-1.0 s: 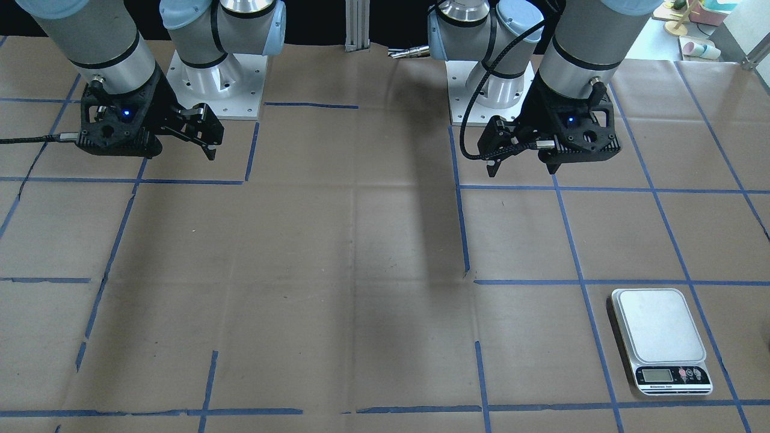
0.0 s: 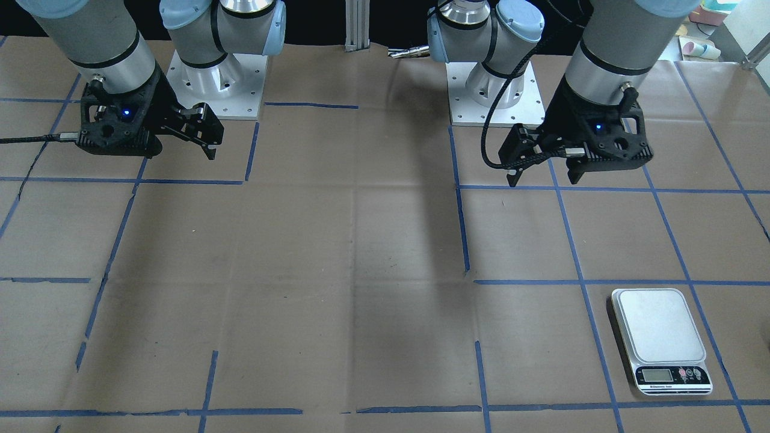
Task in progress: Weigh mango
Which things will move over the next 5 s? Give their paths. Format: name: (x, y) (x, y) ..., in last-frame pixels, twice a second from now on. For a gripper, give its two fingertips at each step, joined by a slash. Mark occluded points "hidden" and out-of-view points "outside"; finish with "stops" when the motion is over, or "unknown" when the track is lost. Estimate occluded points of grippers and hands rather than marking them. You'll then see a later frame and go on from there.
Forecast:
robot's left gripper: (569, 181)/(514, 184) (702, 227)/(651, 230) outside outside outside outside outside outside outside (732, 332)/(707, 336) (688, 337)/(662, 342)

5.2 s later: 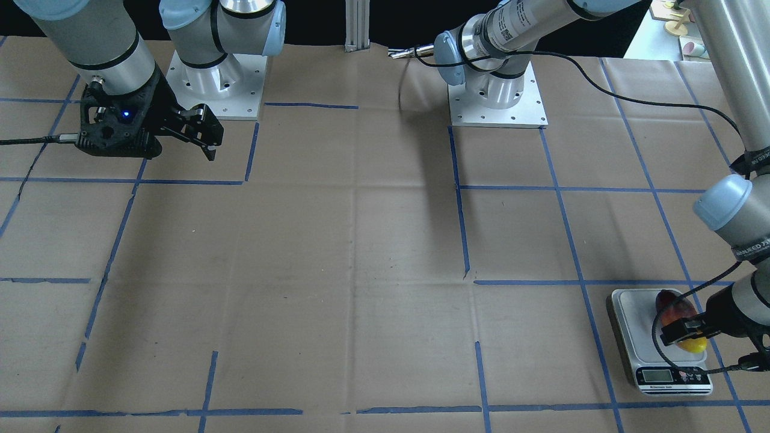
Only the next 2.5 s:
robot's left gripper: (695, 336)/(663, 342) (711, 325)/(668, 333) (703, 305)/(660, 315) (661, 254)/(613, 265) (566, 194)/(512, 199) (543, 182)/(488, 184)

